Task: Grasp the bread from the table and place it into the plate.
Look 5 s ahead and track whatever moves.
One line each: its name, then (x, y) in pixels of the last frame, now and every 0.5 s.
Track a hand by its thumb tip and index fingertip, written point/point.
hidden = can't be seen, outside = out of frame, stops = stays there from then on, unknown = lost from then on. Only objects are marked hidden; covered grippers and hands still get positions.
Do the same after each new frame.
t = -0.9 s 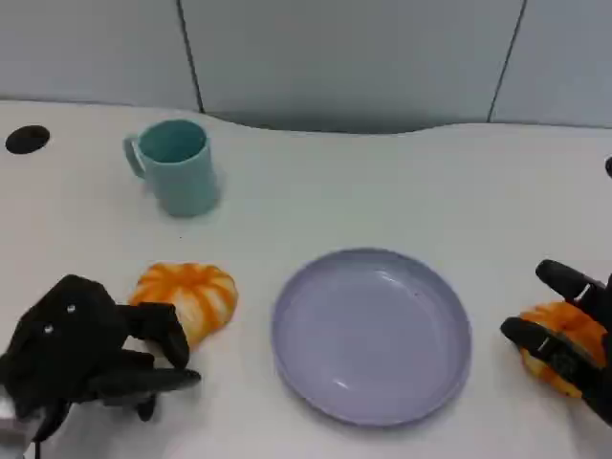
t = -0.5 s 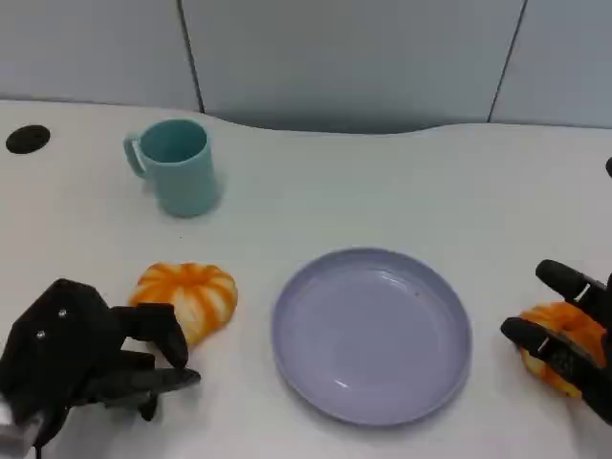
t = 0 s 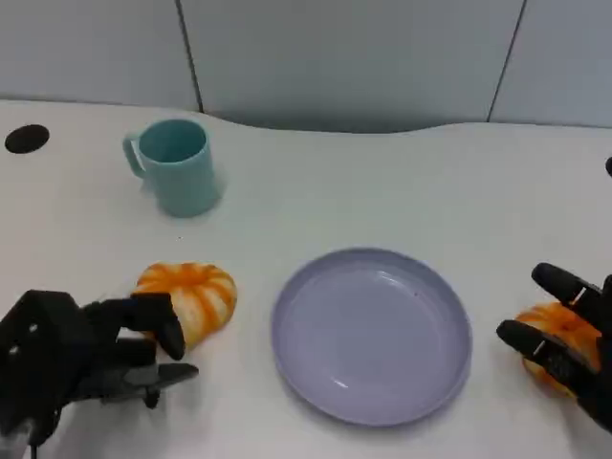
orange striped bread: (183, 305) (183, 305) (183, 305) (183, 305) (184, 302) (186, 293) (189, 295) (195, 290) (220, 237) (301, 234) (360, 277)
left robot hand: (197, 370)/(179, 358) (197, 337)/(193, 319) (170, 360)/(230, 276) (172, 343)/(226, 271) (174, 336)/(227, 264) (176, 327)/(221, 256) (179, 327)/(218, 260) (185, 319)/(221, 260) (223, 277)/(239, 213) (295, 281)/(319, 215) (341, 321)/(382, 266)
right robot hand: (498, 329)/(534, 272) (491, 327)/(526, 269) (491, 327)/(526, 269) (491, 327)/(525, 269) (491, 327)/(526, 269) (492, 328)/(527, 269) (495, 322)/(531, 262) (499, 319)/(536, 257) (500, 318)/(537, 256) (498, 318)/(534, 256) (494, 318)/(531, 255)

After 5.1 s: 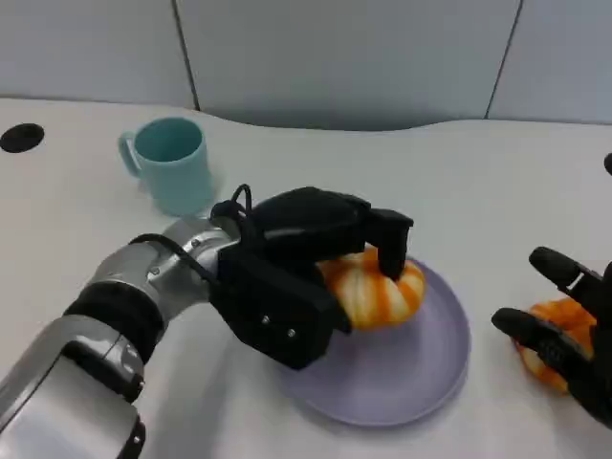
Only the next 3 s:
orange striped bread: (370, 287) (348, 314) (346, 332) (344, 351) (346, 355) stops
left robot hand: (348, 330)/(393, 278) (320, 344)/(377, 310) (316, 322)/(392, 264) (312, 300)/(407, 218) (224, 310)/(296, 212) (179, 350)/(210, 297) (187, 370)/(179, 353)

